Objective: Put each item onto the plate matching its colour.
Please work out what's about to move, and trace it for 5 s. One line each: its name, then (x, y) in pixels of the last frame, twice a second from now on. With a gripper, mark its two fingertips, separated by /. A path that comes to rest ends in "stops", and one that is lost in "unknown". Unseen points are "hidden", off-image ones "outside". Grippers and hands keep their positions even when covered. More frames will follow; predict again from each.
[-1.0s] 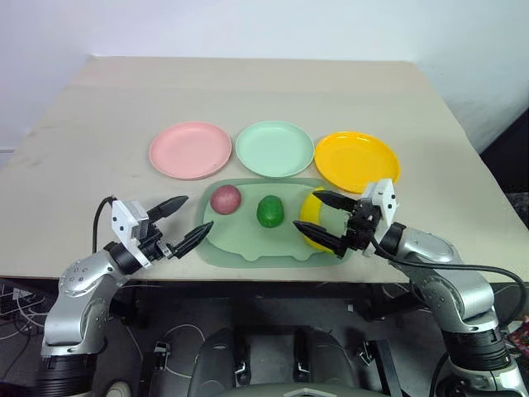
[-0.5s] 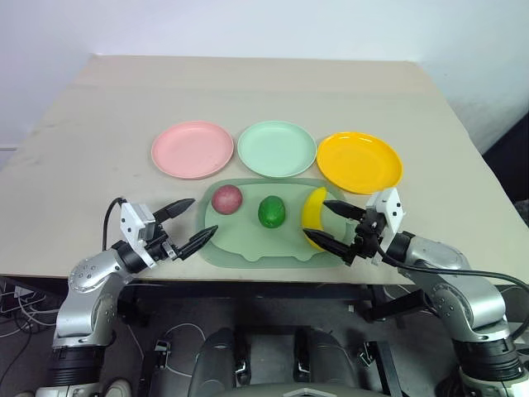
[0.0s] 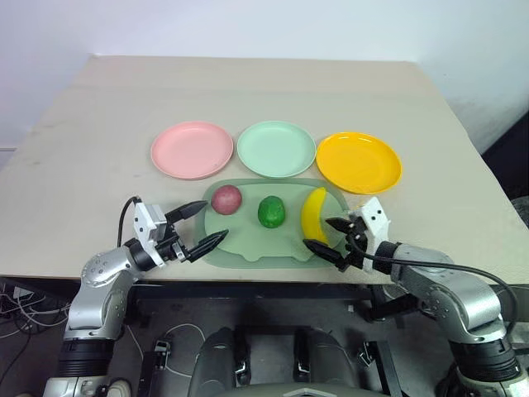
yellow banana: (312, 218) (313, 211) (315, 194) (331, 141) (336, 150) (338, 151) (340, 155) (342, 158) (342, 158) (342, 158) hidden
green lime: (270, 212) (270, 212) (270, 212) (269, 212) (267, 212) (264, 211) (264, 211) (264, 211) (264, 209) (266, 204) (262, 144)
left gripper: (207, 202)/(229, 230) (210, 199)/(229, 229) (212, 197)/(231, 227) (209, 200)/(230, 230) (207, 195)/(231, 223) (209, 190)/(231, 219) (210, 185)/(232, 215) (210, 181)/(233, 211) (206, 186)/(229, 215) (201, 189)/(224, 218) (198, 183)/(222, 212)
right gripper: (303, 240)/(325, 219) (298, 234)/(322, 217) (312, 218)/(331, 206) (324, 166)/(344, 156) (328, 170)/(345, 159) (320, 167)/(340, 156) (308, 165)/(332, 152) (289, 175)/(315, 160) (257, 207)/(280, 191) (255, 212)/(274, 198) (250, 152)/(271, 140)

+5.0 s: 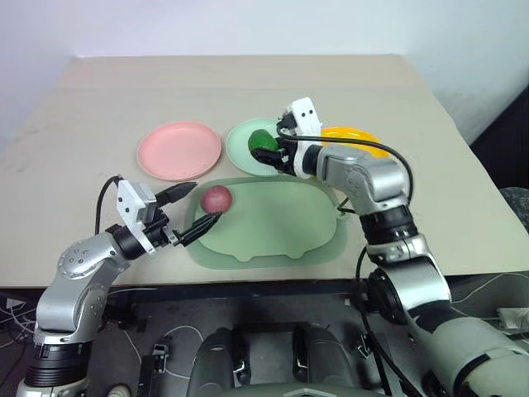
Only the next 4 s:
green lime: (262, 144) (268, 157) (267, 162) stops
dark red round fruit: (216, 200) (211, 201) (215, 200) (218, 199) (218, 199) (206, 189) (164, 151) (174, 165) (172, 166)
left gripper: (198, 183)/(222, 212) (196, 178)/(223, 205) (194, 172)/(223, 195) (196, 179)/(223, 197) (209, 183)/(231, 198) (198, 175)/(222, 187) (153, 144)/(179, 144) (157, 160)/(192, 164) (158, 151)/(193, 166)
right gripper: (250, 152)/(271, 140) (249, 162)/(271, 151) (257, 179)/(280, 159) (265, 209)/(287, 182) (274, 203)/(297, 177) (279, 201)/(303, 176) (274, 197)/(297, 174) (274, 195)/(298, 172) (277, 202)/(301, 179)

